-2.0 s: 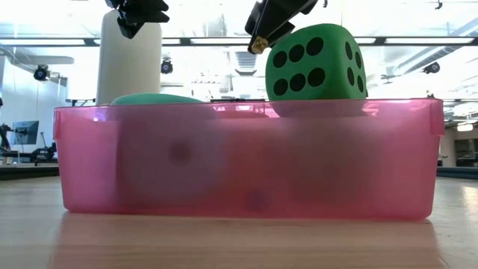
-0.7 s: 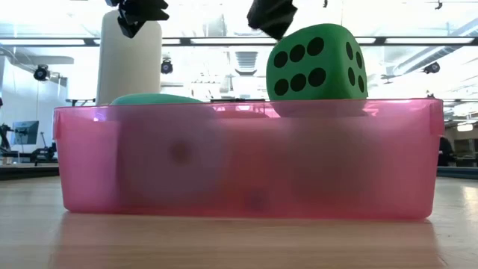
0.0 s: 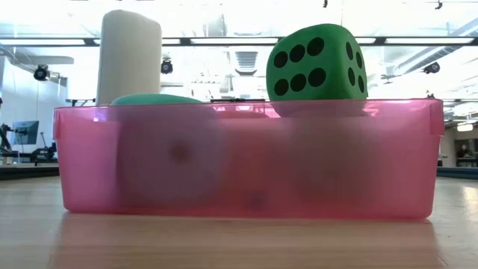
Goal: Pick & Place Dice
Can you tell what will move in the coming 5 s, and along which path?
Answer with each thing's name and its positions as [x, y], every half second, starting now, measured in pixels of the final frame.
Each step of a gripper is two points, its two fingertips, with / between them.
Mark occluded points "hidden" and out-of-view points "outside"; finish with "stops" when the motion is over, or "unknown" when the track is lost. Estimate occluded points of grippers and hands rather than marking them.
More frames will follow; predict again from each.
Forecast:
pink translucent bin: [249, 159] [249, 159] [249, 159] [249, 159] [249, 159] [249, 159] [226, 160] [197, 160] [168, 160] [139, 161] [139, 161]
large green die: [317, 71] [317, 71] [317, 71] [317, 71] [317, 71] [317, 71] [304, 68] [284, 69] [263, 71] [241, 73] [241, 73]
large teal die: [170, 151] [170, 151] [170, 151] [170, 151] [170, 151] [170, 151] [145, 152] [120, 153] [97, 154] [73, 155] [73, 155]
robot's right gripper: outside outside [446, 7]/[446, 7] [474, 97]/[474, 97] [442, 124]/[442, 124] [411, 167]/[411, 167] [381, 181]/[381, 181] [308, 172]/[308, 172] [303, 146]/[303, 146] [337, 24]/[337, 24] outside

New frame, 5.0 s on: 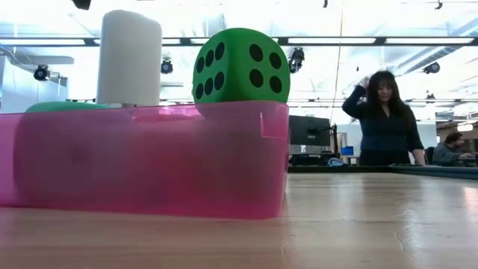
robot's left gripper: outside outside outside outside [100, 2]/[100, 2] [123, 43]/[123, 43] [128, 72]/[128, 71] stops
robot's right gripper: outside outside outside outside outside outside outside [403, 38]/[403, 38] stops

